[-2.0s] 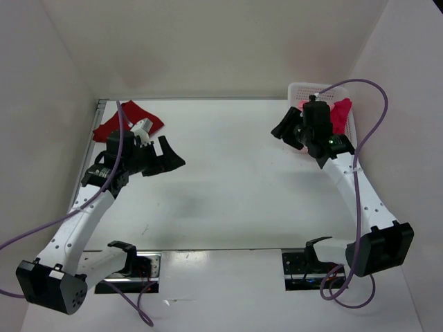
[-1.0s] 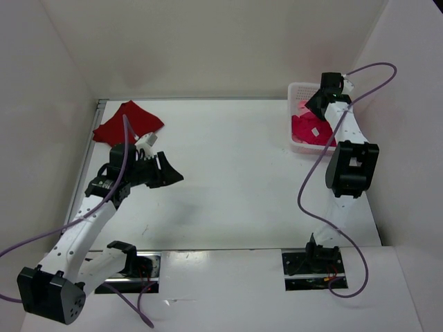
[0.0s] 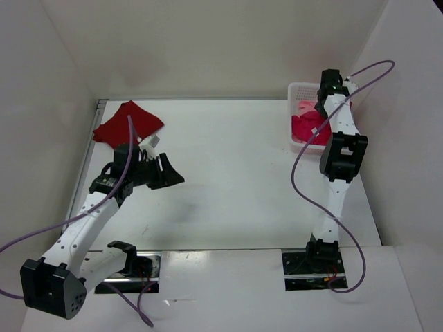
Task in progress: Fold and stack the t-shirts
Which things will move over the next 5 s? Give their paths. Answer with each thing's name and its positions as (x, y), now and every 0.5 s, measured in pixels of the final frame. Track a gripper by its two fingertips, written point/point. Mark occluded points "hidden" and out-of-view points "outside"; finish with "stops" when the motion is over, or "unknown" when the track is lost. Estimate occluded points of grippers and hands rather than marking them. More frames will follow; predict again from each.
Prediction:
crimson t-shirt: (320, 126) (318, 127) (315, 97) (263, 175) (238, 200) (232, 194) (229, 192) (229, 192) (229, 192) (224, 188) (215, 183)
robot's left gripper: (175, 181)/(184, 179) (175, 180)/(184, 178) (175, 170)/(185, 166) (153, 146)/(165, 140) (158, 165)/(168, 160) (193, 184)/(202, 182) (241, 187)/(253, 189) (263, 172)/(276, 176) (269, 179)/(279, 184) (258, 177)/(258, 177) (195, 125)/(195, 125)
robot's right gripper: (324, 114)/(327, 118) (327, 111)/(327, 111) (324, 45)/(324, 45) (271, 87)/(271, 87) (223, 150)/(223, 150) (239, 140)/(247, 144) (288, 163)/(288, 163) (300, 159)/(303, 162) (301, 153)/(304, 157) (301, 152)/(305, 157) (250, 183)/(252, 184)

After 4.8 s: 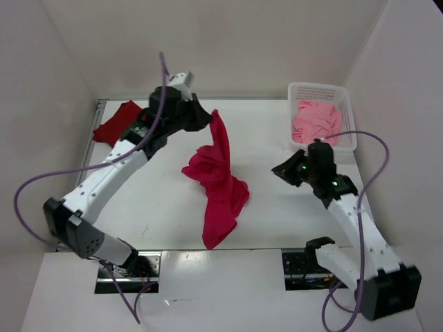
crimson t-shirt: (217, 182) (210, 186) (206, 187) (201, 149) (203, 139) (208, 140) (219, 150) (209, 160) (196, 163) stops
robot's left gripper: (213, 119)/(213, 119) (180, 146)/(180, 146) (169, 146)/(169, 146) (155, 103)/(155, 103) (136, 105)/(136, 105) (129, 91)/(129, 91) (115, 71)/(115, 71) (150, 116)/(165, 109) (144, 155)/(144, 155) (134, 204)/(140, 192) (136, 208)/(139, 199)
robot's right gripper: (273, 169)/(275, 171) (236, 187)/(248, 193) (244, 194)/(245, 194) (241, 111)/(241, 111) (259, 123)/(259, 123) (262, 108)/(262, 108) (269, 72)/(269, 72) (238, 104)/(244, 107) (241, 153)/(241, 153) (248, 195)/(253, 198) (245, 194)/(251, 199)

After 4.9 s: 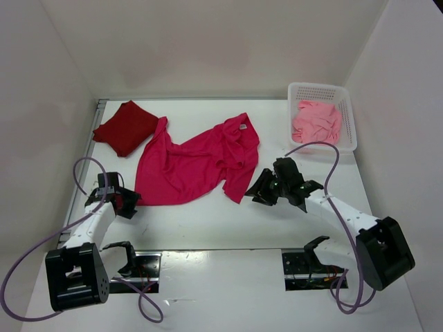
crimson t-shirt: (196, 163) (196, 163) (197, 162) (205, 154) (227, 143) (206, 165) (207, 148) (207, 131) (209, 138) (211, 152) (212, 155)
robot's left gripper: (135, 210)/(139, 199) (138, 201)/(138, 201) (140, 196)/(140, 196) (141, 151)/(141, 151) (95, 62)/(95, 62) (123, 95)/(123, 95) (104, 46)/(104, 46) (130, 122)/(130, 122) (137, 169)/(137, 169) (140, 188)/(140, 188) (136, 181)/(136, 181)
robot's right gripper: (246, 194)/(252, 198) (241, 198)/(247, 203) (239, 197)/(239, 197) (265, 132)/(265, 132) (356, 63)/(356, 63) (268, 75)/(268, 75) (286, 26)/(286, 26) (277, 122)/(277, 122) (275, 177)/(275, 177) (280, 198)/(280, 198) (279, 199)/(279, 199)

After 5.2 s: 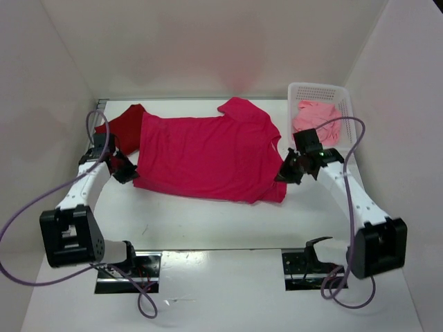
crimson t-shirt: (212, 155) (211, 148) (210, 145) (210, 145) (210, 145) (210, 145) (211, 146) (216, 153) (215, 170) (216, 175) (216, 175)
robot's left gripper: (138, 175)/(138, 175) (141, 156)/(141, 156) (138, 153)/(144, 147) (134, 160)/(134, 160) (137, 177)/(142, 170) (140, 172)/(141, 171) (139, 173)/(139, 173) (132, 171)/(132, 171) (125, 191)/(138, 181) (137, 171)/(140, 169) (173, 190)/(173, 190)
robot's right gripper: (276, 179)/(276, 179) (272, 138)/(272, 138) (267, 128)/(267, 128) (275, 134)/(275, 134) (277, 167)/(283, 172) (281, 171)/(288, 178) (288, 171)/(288, 171) (300, 171)/(300, 171) (295, 187)/(297, 189) (287, 177)/(287, 177) (246, 187)/(254, 191)

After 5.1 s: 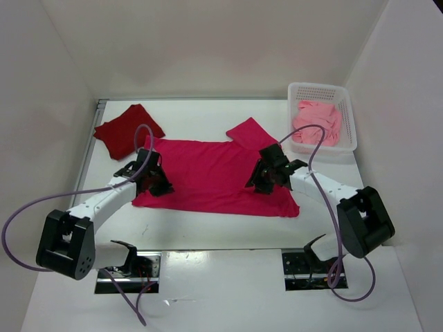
robot's left gripper: (173, 190)/(173, 190) (170, 194)/(171, 194) (171, 194)/(171, 194) (171, 191)/(172, 191) (173, 192)/(174, 191) (178, 203)/(178, 203) (172, 218)/(174, 217) (150, 154)/(150, 154) (145, 151)/(150, 148) (141, 152)/(148, 147) (148, 147)/(148, 147)
robot's right gripper: (246, 186)/(254, 190) (252, 190)/(256, 192) (249, 182)/(249, 182) (235, 164)/(241, 167) (238, 193)/(238, 193) (234, 207)/(234, 207) (247, 229)/(247, 229) (239, 168)/(239, 168) (237, 169)/(237, 169) (237, 157)/(237, 157) (246, 128)/(253, 131)

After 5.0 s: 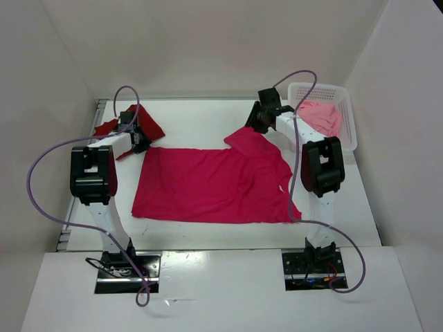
crimson t-shirt: (217, 182) (217, 182) (217, 182) (217, 182) (217, 182) (215, 187) (215, 193) stops
robot's left gripper: (148, 147)/(148, 147) (146, 143)/(146, 143) (147, 144)/(147, 144) (147, 142)/(147, 142) (146, 145)/(146, 145) (142, 151)/(142, 151) (143, 164)/(143, 164) (138, 171)/(138, 171) (128, 173)/(135, 168) (138, 179)/(146, 174) (144, 176)/(144, 175)
robot's right gripper: (246, 126)/(253, 130) (246, 118)/(253, 121) (248, 123)/(253, 124) (249, 121)/(249, 121) (259, 129)/(259, 129) (271, 150)/(271, 150) (277, 178)/(277, 178) (278, 192)/(278, 192) (278, 197)/(280, 198) (247, 192)/(257, 194) (246, 189)/(247, 189)

